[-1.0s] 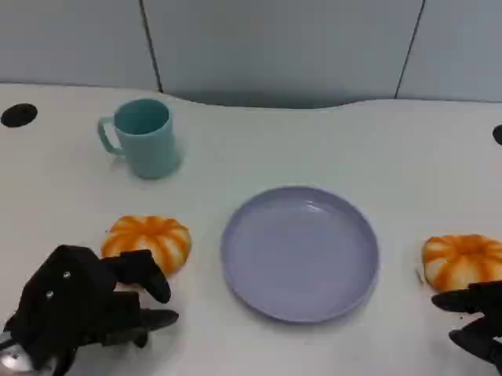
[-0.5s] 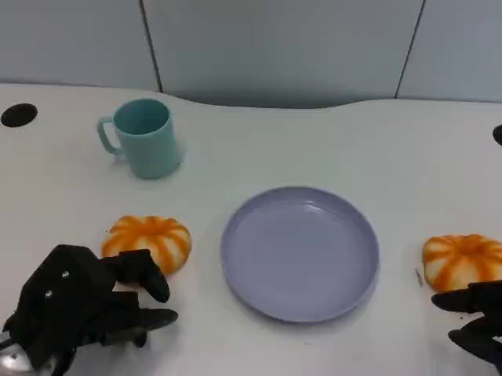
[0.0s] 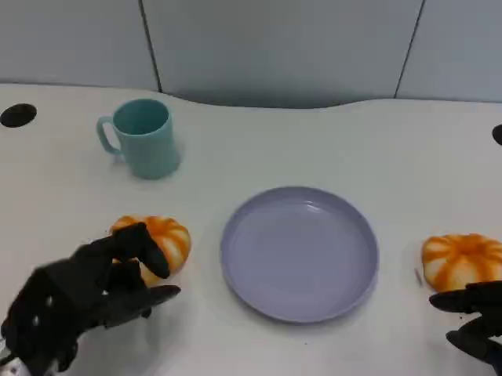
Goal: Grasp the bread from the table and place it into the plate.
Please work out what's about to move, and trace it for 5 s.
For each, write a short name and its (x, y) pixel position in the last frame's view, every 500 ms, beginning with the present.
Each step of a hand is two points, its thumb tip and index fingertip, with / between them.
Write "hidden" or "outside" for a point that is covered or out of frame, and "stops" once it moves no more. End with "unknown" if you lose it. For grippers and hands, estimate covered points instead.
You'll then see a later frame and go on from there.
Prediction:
orange striped ring bread: (147, 250) (147, 250) (147, 250) (147, 250) (146, 249) (146, 247) (147, 244) (147, 239) (148, 226) (168, 187) (234, 156)
left black robot hand: (179, 290)/(166, 275) (144, 300)/(173, 223) (134, 287)/(169, 194) (138, 287)/(170, 205) (139, 285)/(167, 216) (140, 283)/(163, 219) (141, 280)/(162, 219) (142, 274)/(158, 213) (146, 265)/(154, 206) (169, 229)/(169, 171) (231, 200)/(232, 139)
right black robot hand: (447, 335)/(431, 299) (437, 336)/(421, 299) (426, 336)/(410, 299) (427, 337)/(411, 299) (430, 338)/(414, 298) (434, 334)/(417, 292) (437, 332)/(417, 288) (442, 328)/(422, 282) (444, 326)/(425, 281) (438, 324)/(421, 280) (432, 321)/(416, 278)

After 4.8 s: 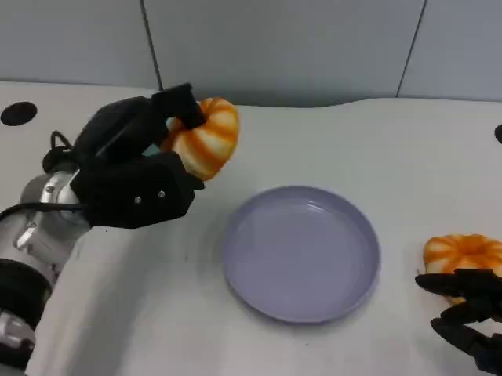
orange striped ring bread: (198, 140) (286, 180) (300, 222) (292, 251) (284, 261) (282, 266) stops
left black robot hand: (202, 186)/(198, 124) (273, 222)/(285, 161) (281, 255)/(303, 204) (265, 263)/(316, 211) (260, 244)/(327, 177) (221, 248)/(272, 166) (183, 272)/(198, 202) (174, 299)/(178, 272) (178, 310)/(172, 292) (181, 316)/(168, 303) (181, 309)/(168, 297)
right black robot hand: (432, 322)/(417, 279) (431, 320)/(416, 277) (431, 322)/(416, 280) (430, 322)/(416, 280) (428, 324)/(414, 282) (427, 323)/(412, 281) (430, 323)/(414, 280) (435, 326)/(419, 284) (443, 328)/(426, 286) (448, 330)/(430, 287) (448, 326)/(430, 284)

